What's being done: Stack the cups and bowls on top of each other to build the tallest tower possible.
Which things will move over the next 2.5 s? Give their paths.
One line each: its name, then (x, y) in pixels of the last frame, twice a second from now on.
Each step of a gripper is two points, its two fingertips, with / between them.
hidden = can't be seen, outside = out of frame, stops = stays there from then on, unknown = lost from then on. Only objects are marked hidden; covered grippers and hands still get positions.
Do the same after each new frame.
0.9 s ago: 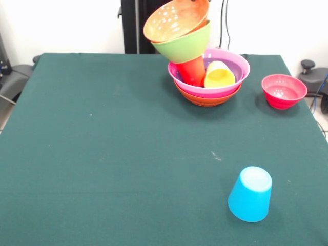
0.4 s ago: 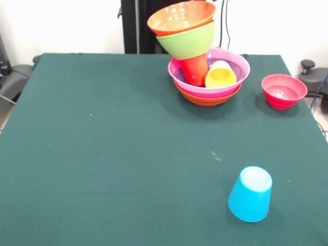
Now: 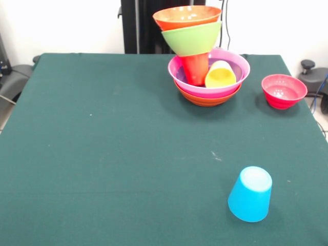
light orange bowl: (188, 23) (186, 22) (186, 23) (192, 21) (212, 20) (220, 24)
green bowl: (192, 37) (190, 37) (190, 37) (195, 37) (208, 37) (211, 38)
gripper: outside outside (219, 2)/(207, 1) (220, 16)/(208, 16) (233, 30)/(222, 29) (233, 19)/(219, 18)

